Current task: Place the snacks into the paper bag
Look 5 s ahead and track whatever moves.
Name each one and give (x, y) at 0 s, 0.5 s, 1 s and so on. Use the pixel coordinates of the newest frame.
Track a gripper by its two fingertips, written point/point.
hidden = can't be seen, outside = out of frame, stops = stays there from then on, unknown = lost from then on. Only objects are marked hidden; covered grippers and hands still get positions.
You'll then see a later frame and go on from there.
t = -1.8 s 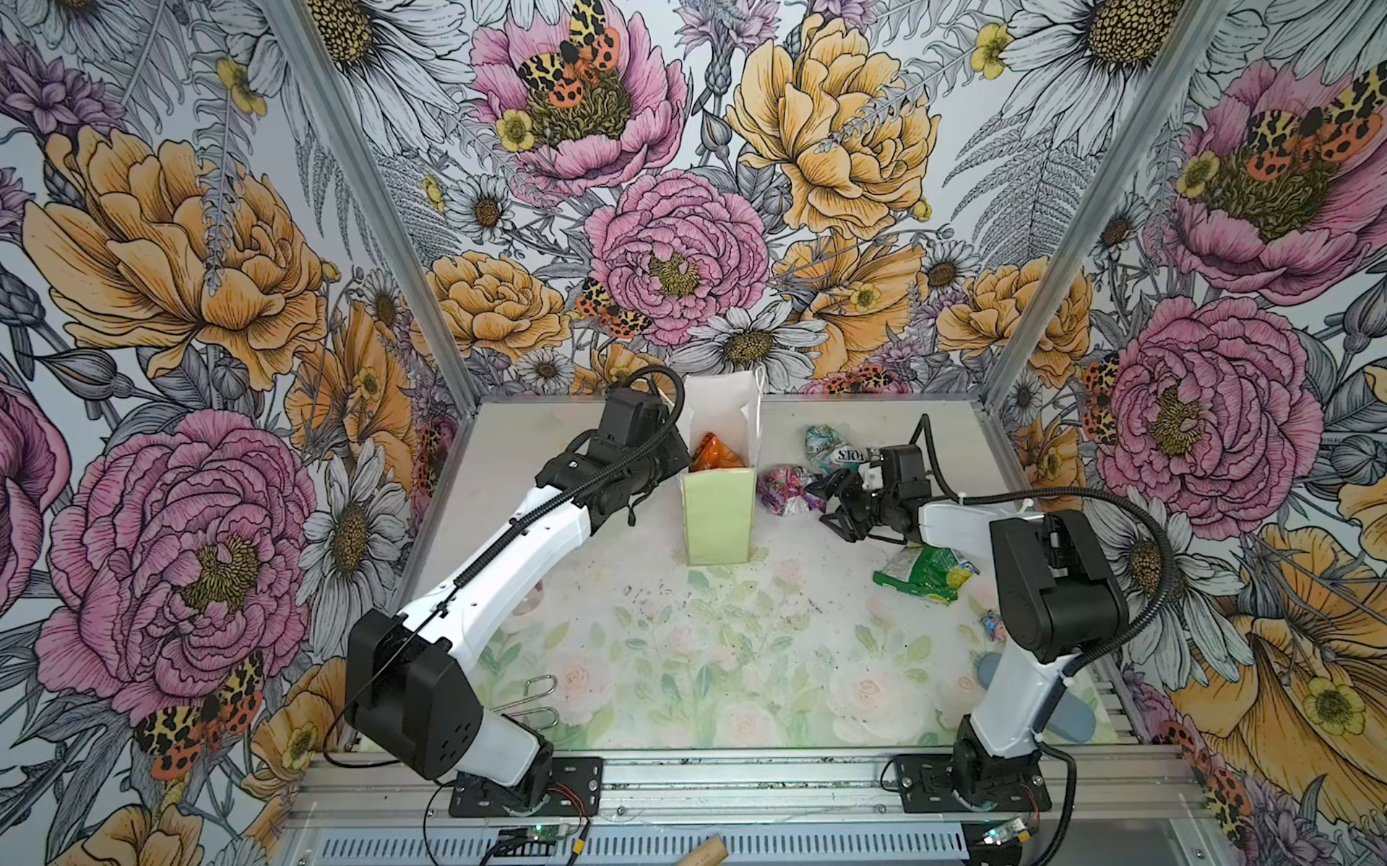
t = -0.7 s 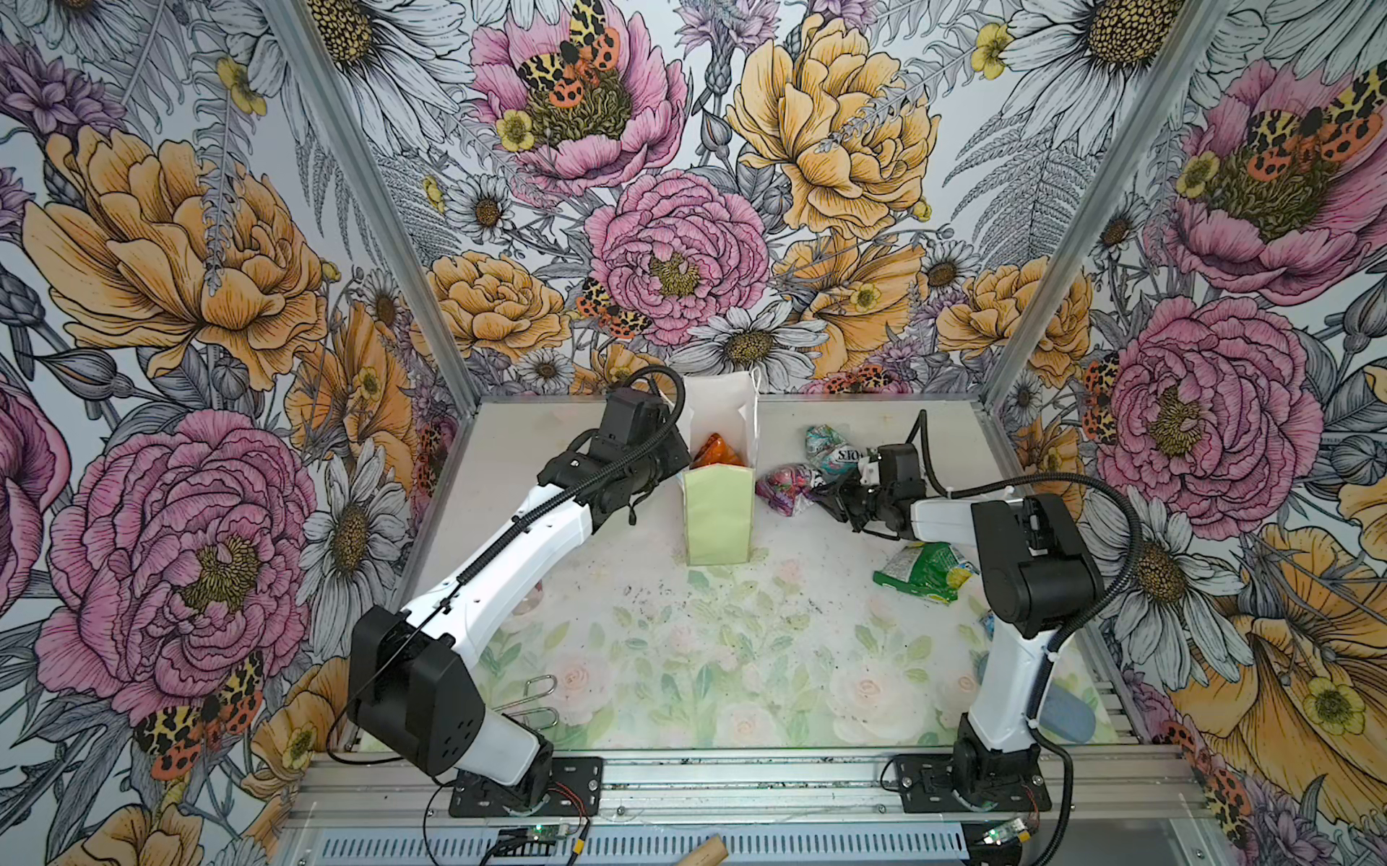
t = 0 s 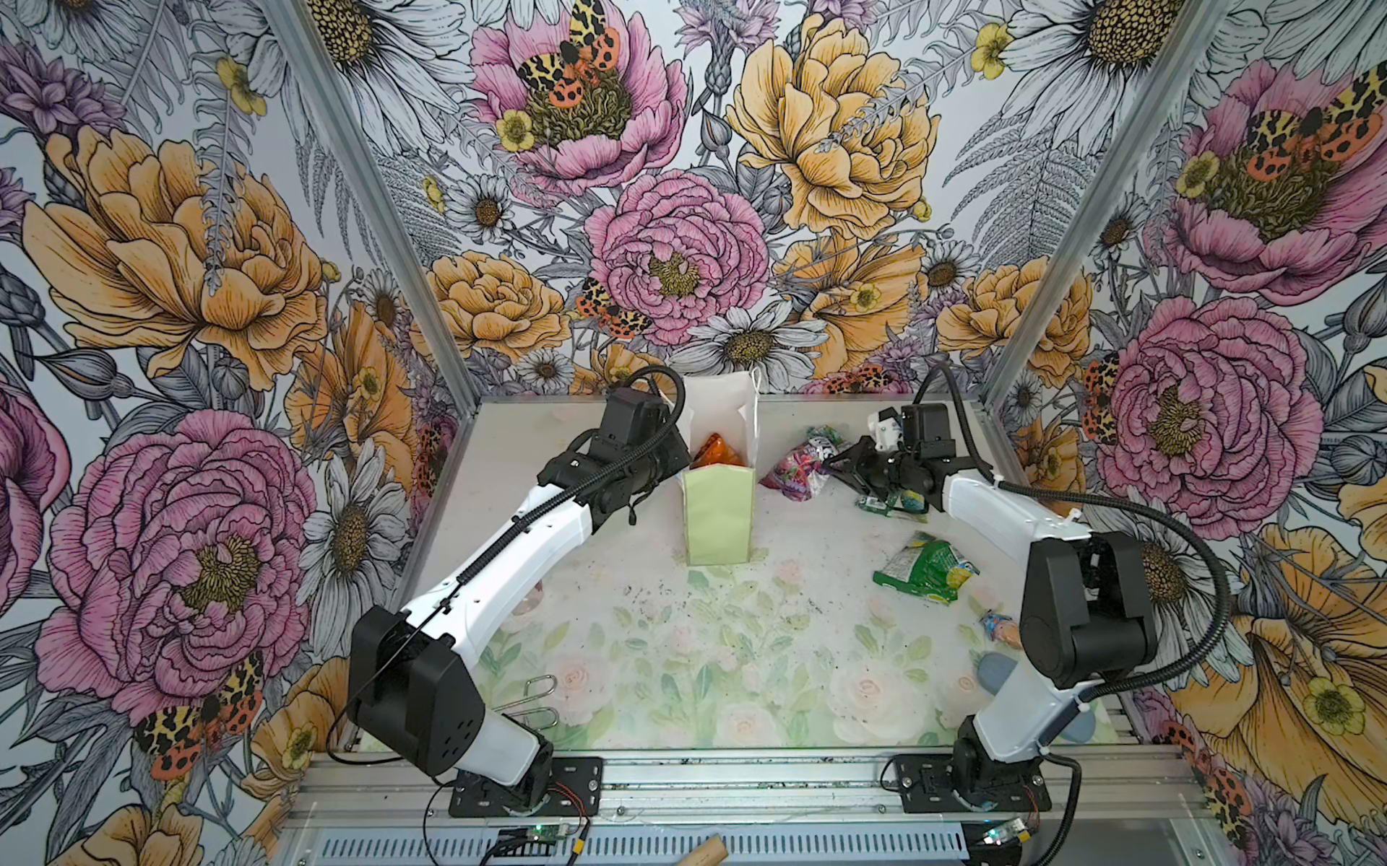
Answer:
pink candy packet: (802, 470) (798, 400) (791, 343) (762, 369) (732, 394) (720, 414) (718, 420) (713, 437) (711, 450) (711, 458) hidden
robot's right gripper: (826, 464)/(829, 468) (851, 395)/(855, 398) (816, 341)/(822, 341) (762, 385)/(769, 385) (746, 386)/(754, 385) (734, 395)/(742, 395) (730, 395)/(738, 394) (715, 410)/(723, 409) (714, 429)/(722, 428) (708, 435)/(724, 434) (710, 426)/(736, 424)

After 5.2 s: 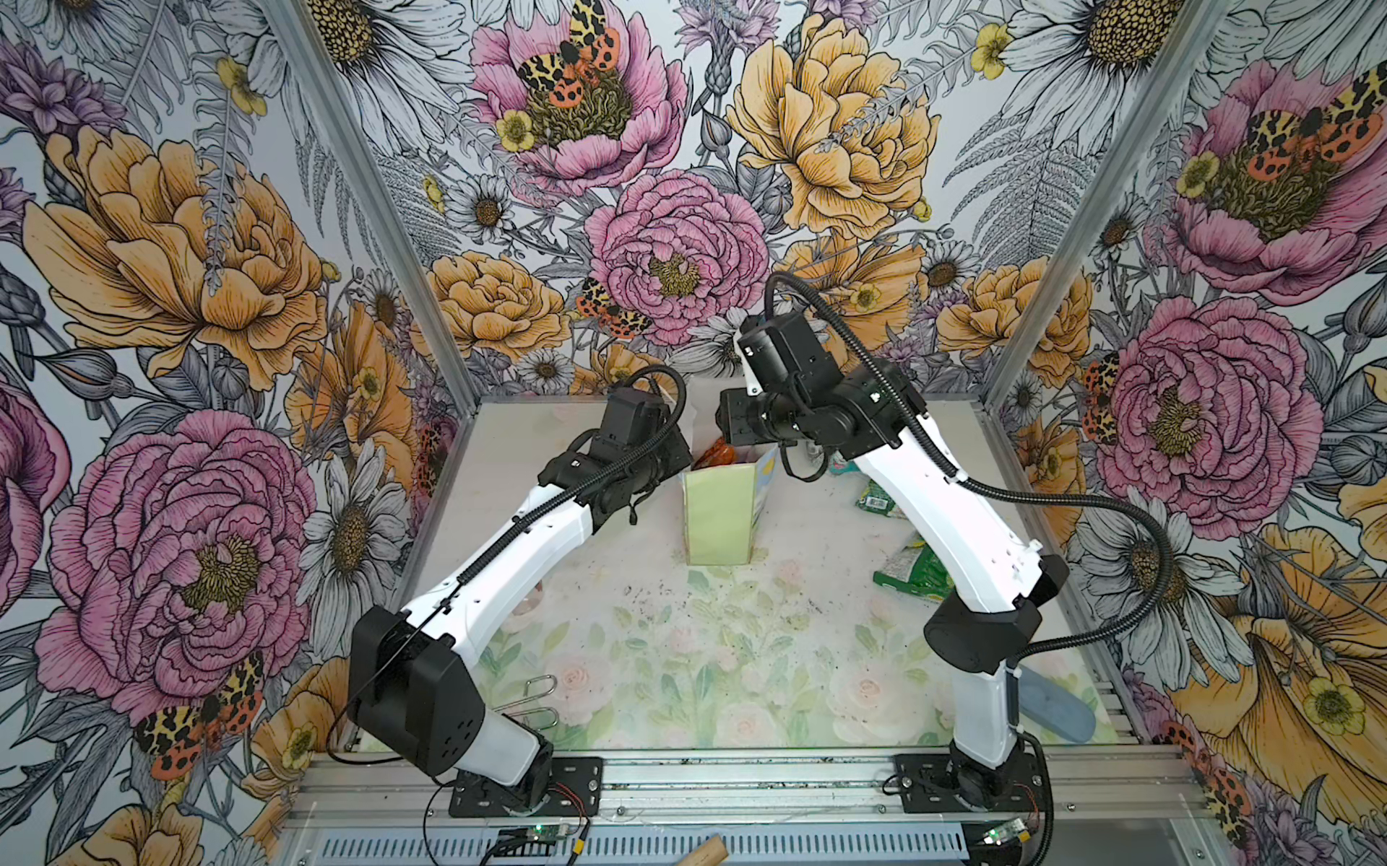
teal candy packet: (836, 450) (836, 450) (836, 450) (836, 450) (836, 450) (836, 454) (836, 455) (828, 459) (815, 465) (826, 416) (784, 320)
robot's right gripper: (721, 416)/(751, 413) (837, 371)/(878, 377) (851, 384)/(892, 382) (841, 425)/(875, 412) (825, 443)/(858, 428) (817, 469)/(847, 451) (829, 469)/(848, 458) (834, 464)/(839, 463) (821, 471)/(823, 472) (833, 418)/(834, 418) (794, 334)/(795, 335)

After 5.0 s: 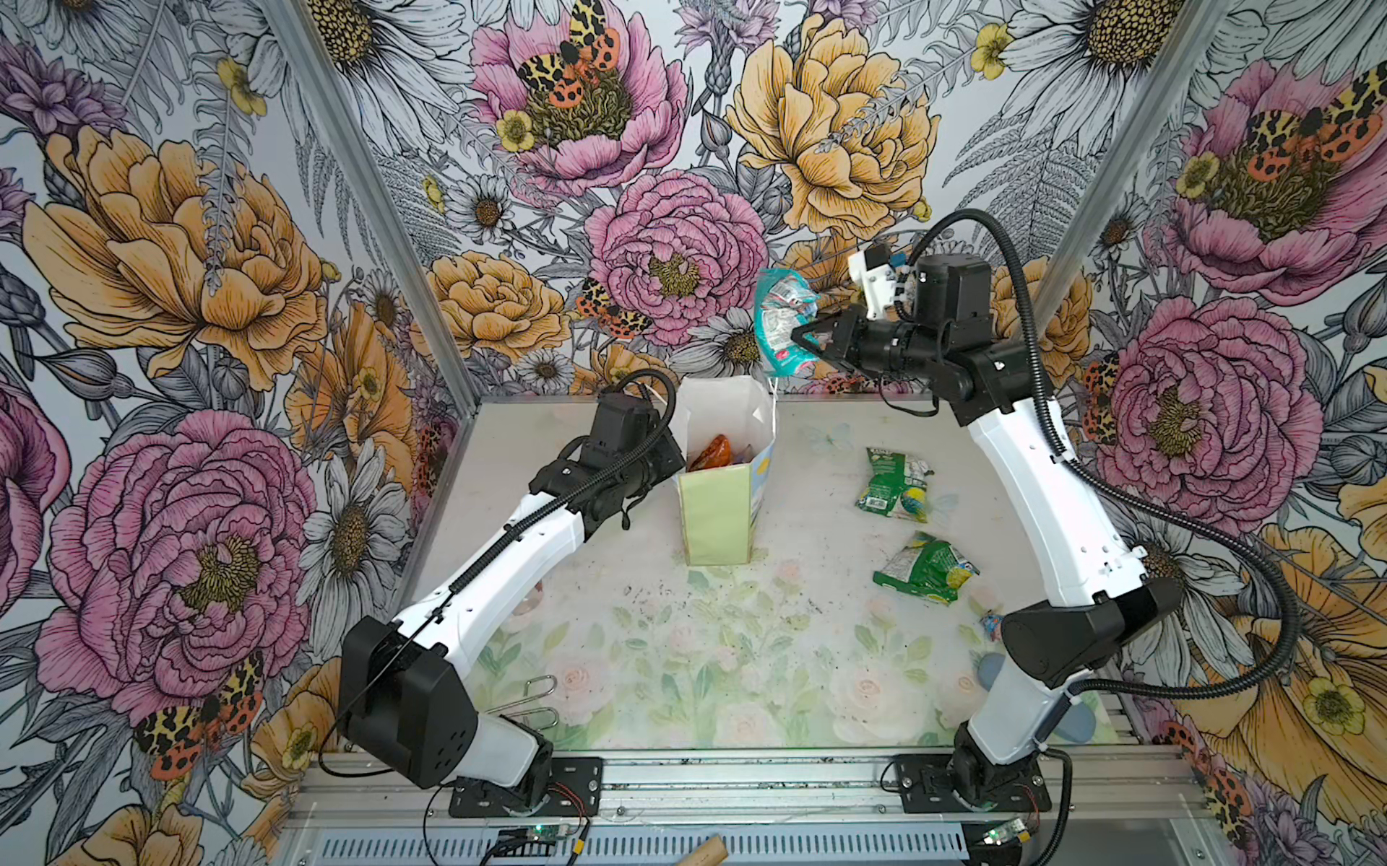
teal candy packet: (784, 320) (729, 349) (736, 404) (743, 409) (741, 407) (739, 405) (734, 417) (720, 439) stops
robot's right gripper: (794, 334)/(795, 335) (736, 361)/(736, 361) (747, 410)/(748, 410) (751, 412)/(752, 413) (745, 402)/(746, 402) (750, 404)/(751, 405) (738, 410)/(744, 411) (730, 403)/(749, 409) (755, 378)/(779, 382) (885, 447)/(926, 457) (920, 557)/(971, 585)

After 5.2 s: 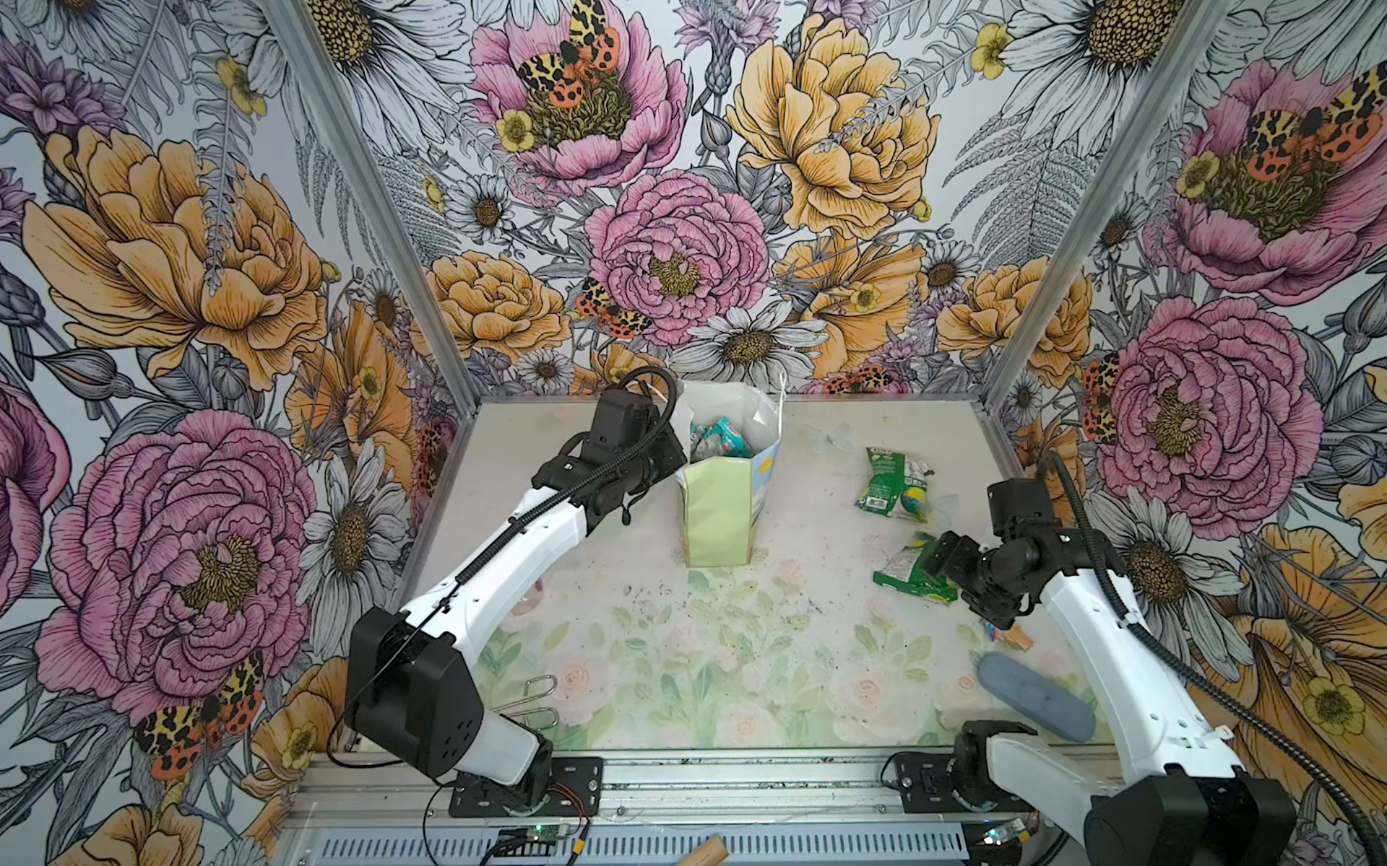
green snack packet: (925, 569) (925, 569) (925, 569) (925, 569) (925, 569) (925, 569) (925, 569) (924, 562) (929, 537) (917, 478) (856, 339)
robot's right gripper: (924, 569)/(971, 605) (928, 572)/(967, 614) (932, 570)/(967, 614) (938, 569)/(974, 612) (931, 553)/(968, 599) (929, 549)/(965, 594) (914, 554)/(952, 595) (919, 563)/(945, 590) (931, 562)/(938, 570) (944, 483)/(948, 488) (860, 335)/(865, 337)

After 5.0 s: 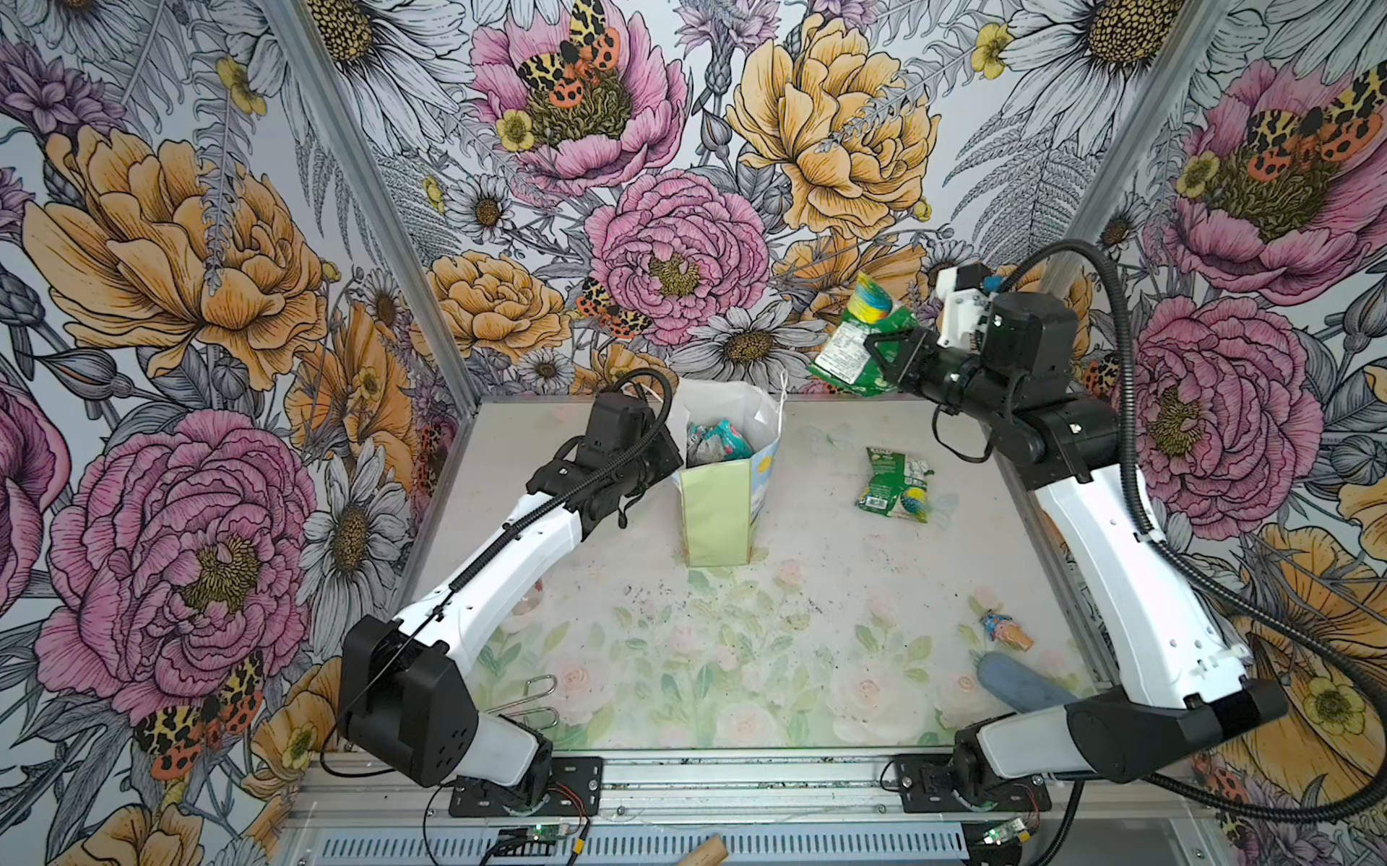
green snack packet: (863, 340) (769, 335) (727, 372) (730, 400) (726, 411) (721, 425) (719, 434) (717, 441) stops
robot's right gripper: (870, 341)/(875, 343) (766, 331)/(772, 332) (731, 372)/(739, 371) (735, 393)/(742, 391) (728, 410)/(735, 408) (722, 417)/(729, 415) (727, 434)/(733, 431) (723, 445)/(730, 442) (715, 446)/(722, 444) (713, 454)/(720, 453) (712, 456)/(721, 455)

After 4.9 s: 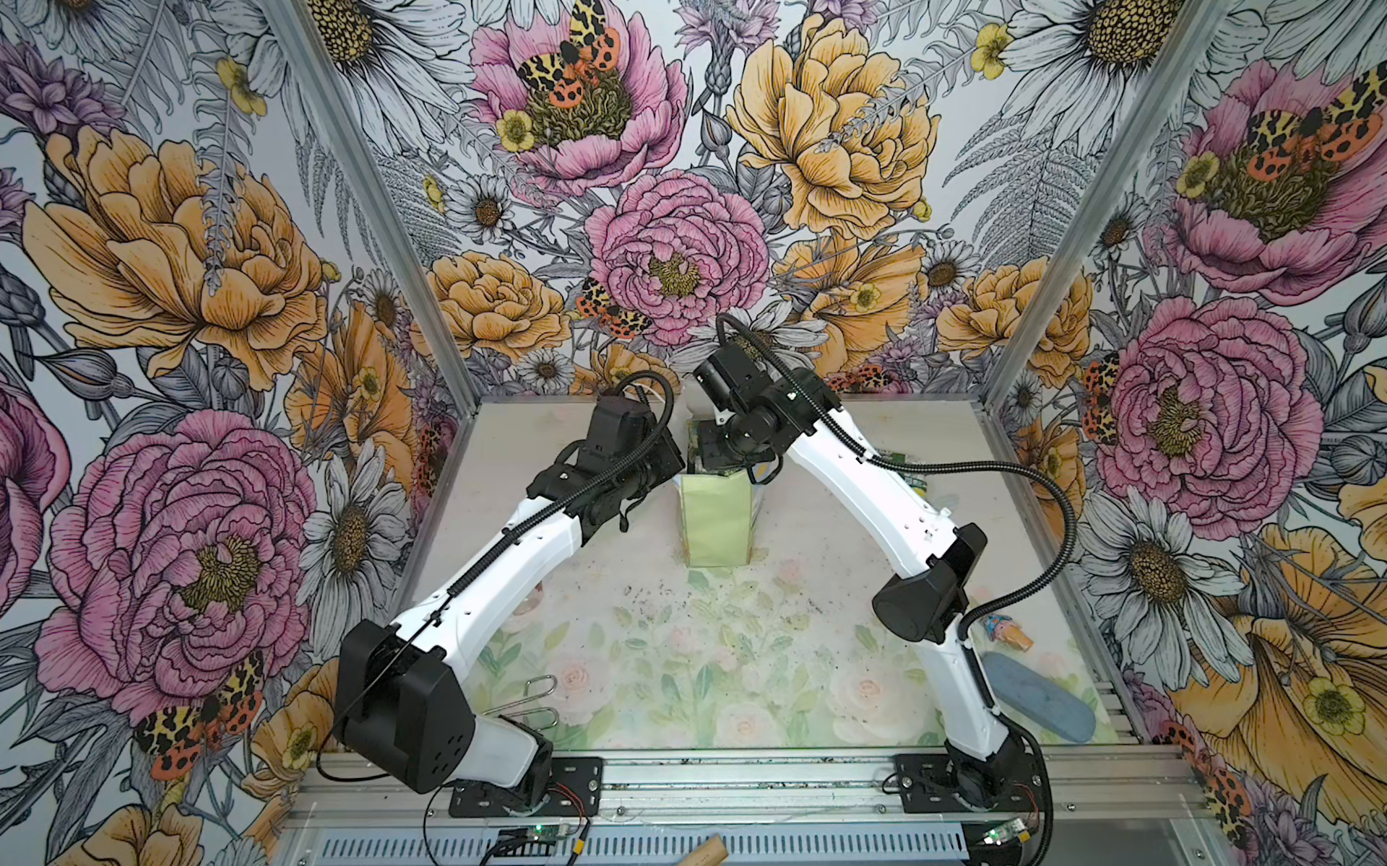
robot's right gripper: (713, 456)/(720, 455) (705, 453)/(726, 451) (701, 429)/(736, 424) (787, 382)/(840, 381) (879, 396)/(938, 410) (925, 446)/(976, 476) (898, 466)/(945, 492) (886, 480)/(931, 503) (881, 485)/(920, 504) (886, 488)/(906, 497) (888, 478)/(898, 483)

